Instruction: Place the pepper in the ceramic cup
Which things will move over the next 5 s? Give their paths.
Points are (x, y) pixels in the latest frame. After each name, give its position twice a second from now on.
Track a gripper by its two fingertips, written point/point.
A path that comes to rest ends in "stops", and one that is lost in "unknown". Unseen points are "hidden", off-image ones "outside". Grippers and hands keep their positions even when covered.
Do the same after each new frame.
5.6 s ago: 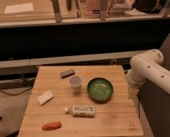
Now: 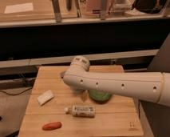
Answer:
robot's right gripper: (85, 100)/(72, 85) (78, 103)/(64, 88) (75, 104)/(60, 91) (71, 106)/(56, 94) (68, 108)/(52, 97) (64, 110)/(49, 101) (63, 113)/(49, 105) (60, 114)/(51, 109) (58, 114)/(51, 111) (60, 116)/(49, 111) (63, 118)/(45, 111)

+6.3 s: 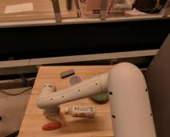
red pepper: (52, 126) (49, 126) (48, 126) stops
robot's right gripper: (63, 121)/(46, 115) (62, 122)/(48, 117) (58, 121)/(52, 119) (58, 118)/(54, 116) (64, 121)/(50, 115) (66, 122)/(50, 115) (64, 121)/(53, 115) (67, 122)/(51, 115) (66, 123)/(51, 116) (65, 123)/(53, 117) (61, 122)/(56, 119)

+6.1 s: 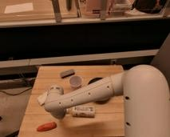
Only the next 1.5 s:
robot's right gripper: (67, 123)/(54, 114) (68, 122)/(53, 111) (68, 123)/(53, 111) (66, 125)/(51, 113)

